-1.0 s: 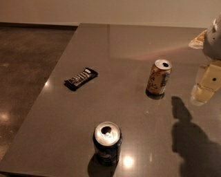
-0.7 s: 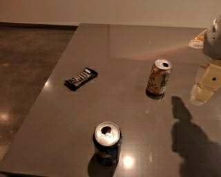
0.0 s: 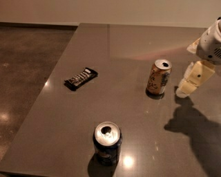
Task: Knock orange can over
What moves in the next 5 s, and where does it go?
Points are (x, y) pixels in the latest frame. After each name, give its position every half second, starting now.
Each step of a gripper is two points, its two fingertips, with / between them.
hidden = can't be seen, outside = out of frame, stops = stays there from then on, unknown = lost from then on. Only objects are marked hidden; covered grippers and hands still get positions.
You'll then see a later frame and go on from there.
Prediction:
orange soda can: (159, 77) (159, 77) (159, 77) (159, 77) (159, 77) (162, 80) (166, 83) (168, 88) (170, 96) (170, 102) (172, 105)
robot gripper: (179, 95)/(188, 49) (169, 88)/(184, 51) (158, 84)/(176, 51) (153, 83)/(168, 54) (151, 78)/(158, 63) (154, 81)/(160, 65) (157, 84)/(162, 68) (160, 89)/(163, 72) (162, 100)/(163, 82) (161, 107)/(162, 88) (160, 111)/(161, 93)

